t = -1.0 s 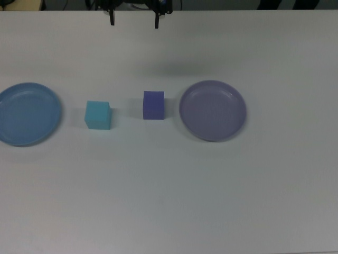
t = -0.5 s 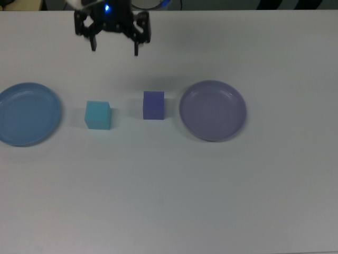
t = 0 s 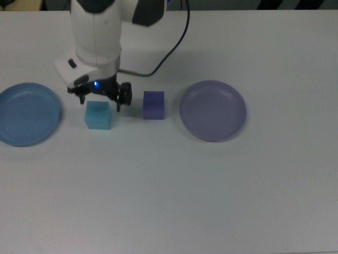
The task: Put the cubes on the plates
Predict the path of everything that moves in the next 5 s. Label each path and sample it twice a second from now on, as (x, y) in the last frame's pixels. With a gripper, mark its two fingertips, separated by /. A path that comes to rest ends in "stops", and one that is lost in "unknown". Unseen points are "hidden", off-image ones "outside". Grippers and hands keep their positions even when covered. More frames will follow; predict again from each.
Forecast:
light blue cube: (98, 115) (98, 115) (76, 115) (19, 100) (17, 108) stops
purple cube: (154, 105) (154, 105) (154, 105) (154, 105) (154, 105) (154, 105) (154, 105) (154, 105) (154, 105) (155, 104) (190, 90)
gripper: (85, 101)/(118, 107) (78, 115)/(108, 124) (83, 118)/(103, 124) (0, 96)/(20, 103) (3, 108)/(24, 115) (9, 92)/(42, 101) (107, 102)/(139, 100) (144, 97)/(174, 94) (137, 97)/(166, 95) (140, 104)/(159, 103) (183, 82)/(203, 80)

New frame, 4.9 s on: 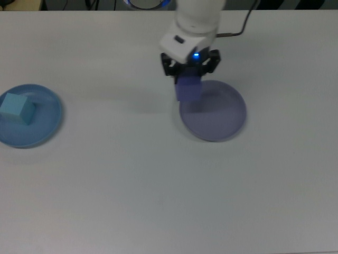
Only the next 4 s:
purple cube: (189, 87) (202, 107) (201, 110) stops
gripper: (175, 82)/(196, 80) (190, 100)/(212, 98) (188, 87)/(221, 87) (122, 15)/(161, 22) (103, 13)/(143, 15) (105, 19)/(144, 21) stops

